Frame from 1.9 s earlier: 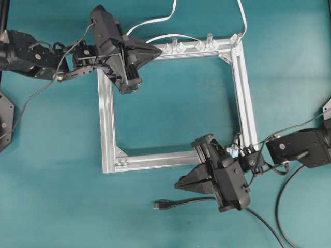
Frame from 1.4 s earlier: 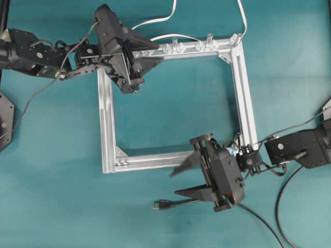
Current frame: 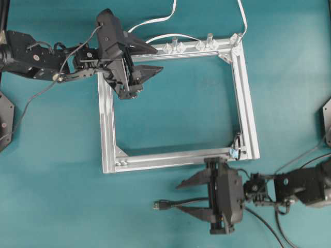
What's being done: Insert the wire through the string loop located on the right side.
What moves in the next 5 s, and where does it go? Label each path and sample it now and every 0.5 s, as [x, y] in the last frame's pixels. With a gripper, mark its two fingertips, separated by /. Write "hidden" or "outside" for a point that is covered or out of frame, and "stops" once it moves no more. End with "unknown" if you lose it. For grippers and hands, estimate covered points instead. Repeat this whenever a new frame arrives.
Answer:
black USB cable: [248, 209] [248, 209] [248, 209] [248, 209] [248, 210] [252, 206] [254, 203] [255, 200] [258, 198] [271, 193] [290, 187]
robot's left gripper: [155, 49]/[163, 72] [155, 50]/[163, 73] [155, 51]/[163, 74] [156, 53]/[163, 77] [155, 54]/[163, 78] [156, 56]/[163, 80] [156, 56]/[163, 80] [156, 56]/[163, 80] [156, 57]/[163, 80] [156, 56]/[163, 80] [158, 55]/[166, 78]
robot's right gripper: [178, 211]/[177, 186] [176, 216]/[175, 191] [176, 216]/[175, 191] [173, 216]/[172, 192] [173, 207]/[172, 203] [175, 202]/[175, 198] [178, 197]/[177, 193] [178, 196]/[178, 192] [180, 196]/[179, 192] [206, 189]/[205, 184] [242, 176]/[241, 172]

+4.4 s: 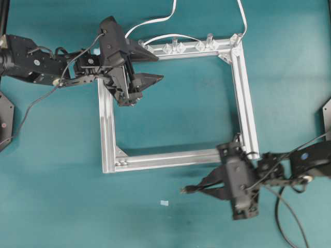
black USB cable: [267, 194] [289, 189] [293, 182] [292, 177] [291, 172] [291, 171] [292, 171] [292, 171] [292, 171] [291, 172] [290, 175]
robot's right gripper: [198, 191]/[198, 186] [236, 179]/[235, 174] [264, 167]/[263, 163] [275, 162]/[274, 158] [270, 147]/[269, 143] [270, 142]/[270, 137] [270, 142]/[270, 138] [270, 142]/[270, 138] [269, 142]/[268, 138] [258, 143]/[258, 138] [242, 146]/[241, 141]

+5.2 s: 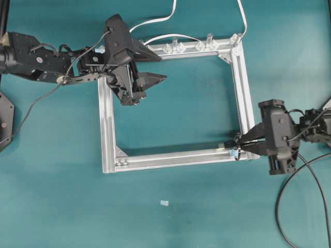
robot's left gripper: [159, 57]/[166, 79] [160, 62]/[167, 85] [165, 101]/[167, 126] [166, 123]/[165, 148] [185, 127]/[184, 152] [211, 127]/[212, 152] [219, 130]/[219, 154] [228, 132]/[229, 155] [230, 139]/[231, 149] stops
robot's right gripper: [237, 147]/[237, 142] [235, 147]/[234, 143] [235, 147]/[234, 143] [234, 147]/[234, 142] [234, 146]/[233, 142] [233, 146]/[233, 141] [233, 145]/[233, 140] [233, 145]/[233, 140] [235, 143]/[234, 139] [237, 147]/[236, 135] [239, 158]/[237, 125]

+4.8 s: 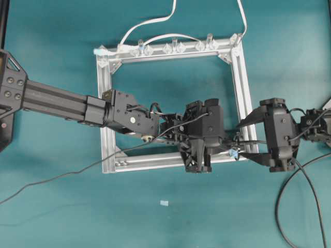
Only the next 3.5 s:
black USB cable: [286, 176] [286, 176] [267, 176] [255, 175] [248, 174] [242, 174] [241, 174] [240, 172]
robot's left gripper: [229, 140]/[229, 149] [229, 139]/[229, 149] [191, 136]/[191, 146] [147, 138]/[146, 148] [116, 139]/[115, 149] [91, 148]/[91, 158] [86, 151]/[86, 161] [88, 144]/[87, 170]

